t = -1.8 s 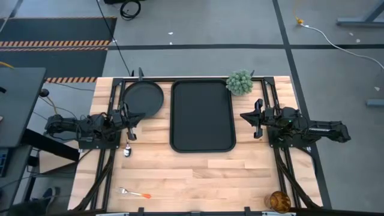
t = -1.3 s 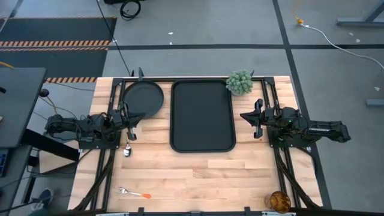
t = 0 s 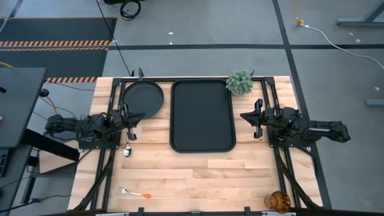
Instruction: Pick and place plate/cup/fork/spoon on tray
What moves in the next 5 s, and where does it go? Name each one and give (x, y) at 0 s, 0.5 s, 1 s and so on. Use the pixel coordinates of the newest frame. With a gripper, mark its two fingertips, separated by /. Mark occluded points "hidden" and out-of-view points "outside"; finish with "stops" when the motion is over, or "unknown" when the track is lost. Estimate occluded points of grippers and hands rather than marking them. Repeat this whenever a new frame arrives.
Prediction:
black rectangular tray: (202, 116) (202, 116) (202, 116) (202, 116) (202, 116) (202, 116) (202, 116) (215, 122) (223, 126) (217, 121) (212, 115)
small green plant: (239, 83) (239, 83) (239, 83) (239, 83) (239, 83) (239, 83) (242, 83) (251, 84) (256, 86) stops
robot's left gripper: (145, 114)/(145, 114) (143, 112)/(143, 112) (143, 112)/(143, 112) (143, 112)/(143, 112) (140, 108)/(141, 109) stops
robot's right gripper: (240, 115)/(240, 114) (240, 114)/(240, 114) (245, 109)/(245, 108) (224, 133)/(224, 133) (204, 154)/(204, 150) (211, 157)/(210, 148) (211, 150)/(211, 148) (209, 155)/(210, 154) (201, 159)/(203, 158) (186, 141)/(188, 140) (182, 145)/(187, 140)

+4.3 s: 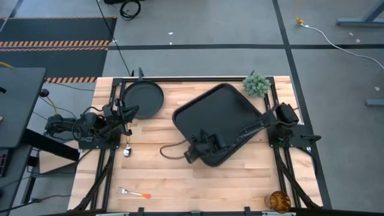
black rectangular tray: (219, 124) (214, 118) (209, 112) (205, 107) (205, 107) (205, 107) (211, 113) (216, 128) (203, 133) (196, 134) (195, 135)
robot's right gripper: (193, 149)/(195, 148) (183, 137)/(186, 135) (198, 153)/(199, 144) (216, 147)/(213, 139) (229, 141)/(225, 134) (229, 137)/(226, 131) (218, 143)/(217, 141) (192, 161)/(192, 158) (178, 164)/(178, 162) (175, 168)/(174, 164) (177, 169)/(176, 161)

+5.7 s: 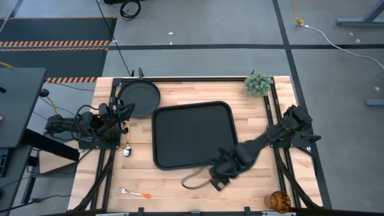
robot's right gripper: (224, 183)/(230, 178) (271, 202)/(279, 199) (266, 209)/(276, 205) (266, 206)/(277, 201) (266, 203)/(271, 201) (257, 197)/(257, 197) (235, 156)/(235, 156) (226, 131)/(226, 130) (219, 122)/(220, 121) (221, 119)/(223, 115) (216, 113)/(218, 109)

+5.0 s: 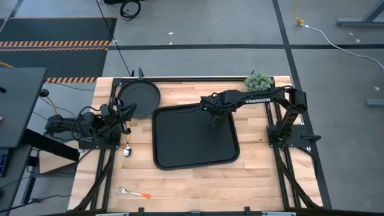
black rectangular tray: (195, 135) (195, 135) (195, 135) (195, 135) (195, 137) (196, 138) (196, 138) (192, 141) stops
amber cup: hidden hidden (219, 107) (219, 106) (219, 107) (220, 108) (220, 109) (219, 114) stops
robot's left gripper: (136, 104)/(136, 105) (136, 104)/(136, 105) (136, 104)/(136, 105) (136, 104)/(136, 105) (136, 104)/(136, 105) (136, 104)/(136, 105) (137, 105)/(137, 106) (142, 111)/(142, 112) (145, 109)/(145, 110) (149, 120)/(152, 126) (139, 112)/(144, 119)
robot's right gripper: (216, 113)/(218, 109) (213, 109)/(216, 105) (205, 104)/(208, 101) (192, 148)/(193, 143) (192, 165)/(193, 160) (186, 167)/(187, 163) (222, 147)/(223, 143) (220, 167)/(222, 163) (217, 161)/(218, 157) (206, 135)/(207, 130) (216, 130)/(217, 126)

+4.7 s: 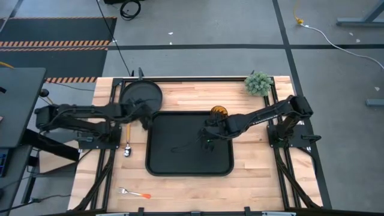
black round plate: (142, 99) (142, 99) (143, 98) (144, 96) (145, 95) (146, 95) (143, 93) (159, 106) (179, 126) (190, 138) (194, 142)
robot's left gripper: (144, 107)/(149, 114) (132, 118)/(136, 125) (139, 118)/(141, 124) (140, 115)/(142, 122) (141, 109)/(144, 116) (142, 112)/(143, 117) (144, 113)/(144, 114) (160, 131)/(160, 131) (178, 162)/(178, 162) (182, 162)/(182, 163) (185, 161)/(184, 163)
robot's right gripper: (204, 134)/(206, 129) (221, 130)/(223, 126) (223, 146)/(225, 141) (223, 147)/(225, 142) (223, 148)/(225, 143) (224, 150)/(226, 145) (225, 153)/(227, 148) (228, 160)/(229, 155) (235, 179)/(236, 174) (234, 177)/(234, 172) (246, 173)/(247, 168)

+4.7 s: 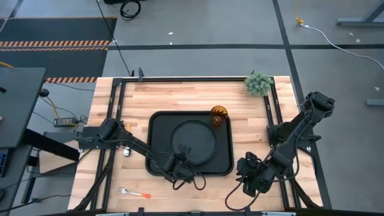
small green plant: (258, 84) (258, 84) (258, 84) (258, 84) (258, 84) (258, 84) (258, 84) (257, 84) (257, 83) (247, 83) (230, 85)
robot's left gripper: (183, 161)/(183, 161) (180, 157)/(178, 162) (170, 150)/(169, 160) (167, 157)/(167, 166) (168, 163)/(169, 172) (157, 158)/(158, 167) (140, 149)/(143, 158) (142, 151)/(145, 160) (141, 152)/(144, 161) (141, 156)/(144, 165) (144, 157)/(146, 166)
robot's right gripper: (236, 180)/(237, 174) (250, 164)/(252, 160) (247, 148)/(249, 144) (244, 112)/(248, 108) (244, 81)/(253, 77) (254, 78)/(264, 75) (255, 81)/(264, 80) (254, 80)/(262, 80) (252, 85)/(260, 85) (250, 80)/(252, 80) (227, 80)/(229, 79)

